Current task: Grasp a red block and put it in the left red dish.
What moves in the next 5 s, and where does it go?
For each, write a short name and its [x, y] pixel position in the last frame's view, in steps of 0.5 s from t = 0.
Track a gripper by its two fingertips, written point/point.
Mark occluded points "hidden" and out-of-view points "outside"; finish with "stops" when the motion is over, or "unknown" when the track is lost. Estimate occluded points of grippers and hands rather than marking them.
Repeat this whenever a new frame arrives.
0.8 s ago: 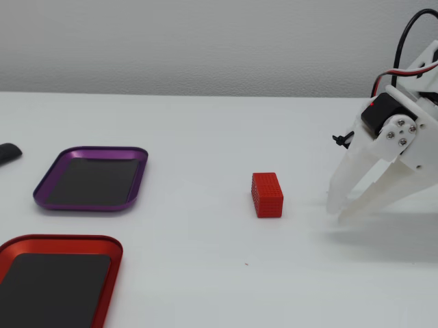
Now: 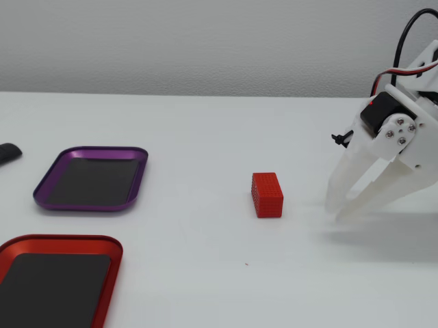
red block: [267, 195] [267, 195] [267, 195] [267, 195] [267, 195] [267, 195] [273, 194] [259, 200] [203, 218] [147, 235] [79, 267]
white robot gripper: [328, 211]/[337, 220] [317, 135]/[324, 146] [238, 165]/[332, 183] [230, 167]/[315, 188] [222, 169]/[299, 193] [220, 180]/[292, 199] [238, 192]/[291, 202] [238, 202]/[270, 208] [178, 217]/[218, 225] [119, 232]/[166, 241] [49, 266]/[101, 273]

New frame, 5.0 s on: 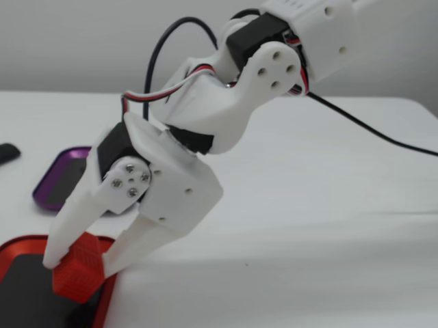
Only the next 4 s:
red block: [79, 267] [27, 290] [5, 299] stops
white robot gripper: [49, 266]/[101, 273] [26, 267]/[80, 283] [19, 192]/[111, 228] outside [308, 0]/[331, 104] [290, 102]/[339, 177] [299, 191]/[345, 227] [328, 215]/[346, 228] [339, 221]/[346, 228]

